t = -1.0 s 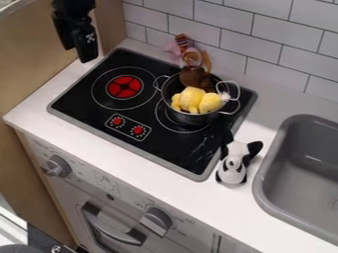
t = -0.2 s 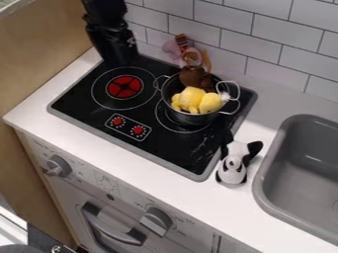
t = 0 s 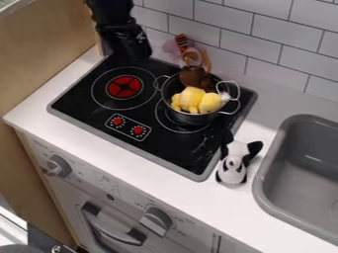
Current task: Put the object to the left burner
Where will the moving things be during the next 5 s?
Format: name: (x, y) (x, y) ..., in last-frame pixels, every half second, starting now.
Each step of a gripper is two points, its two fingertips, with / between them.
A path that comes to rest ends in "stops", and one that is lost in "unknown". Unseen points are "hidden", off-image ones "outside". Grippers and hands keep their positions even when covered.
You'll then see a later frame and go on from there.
pink and brown plush dog: (184, 53) (184, 53) (184, 53) (185, 53) (190, 54) (197, 55) (203, 57) (211, 59) (210, 59) (214, 58) (215, 57)
black robot gripper: (144, 57)/(125, 60) (154, 53)/(144, 51) (162, 49)/(155, 45) (181, 54)/(174, 53) (196, 55)/(189, 60) (198, 54)/(190, 64) (197, 55)/(187, 67) (196, 56)/(185, 67) (194, 53)/(185, 66) (199, 52)/(176, 63) (203, 55)/(172, 56)

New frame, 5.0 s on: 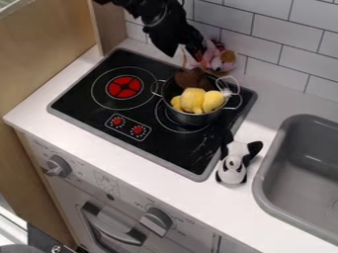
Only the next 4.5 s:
pink and brown plush dog: (215, 57) (211, 58) (209, 59) (212, 60) (214, 60) (218, 61) (210, 57) (190, 46) (165, 49) (120, 62)
black robot gripper: (203, 55)/(172, 56) (203, 51)/(172, 51) (210, 54)/(179, 54) (219, 57)/(187, 55) (224, 55)/(193, 53) (222, 53)/(208, 59) (209, 47)/(199, 54) (184, 31)/(177, 38) (160, 31)/(154, 37) (115, 44)/(108, 51)

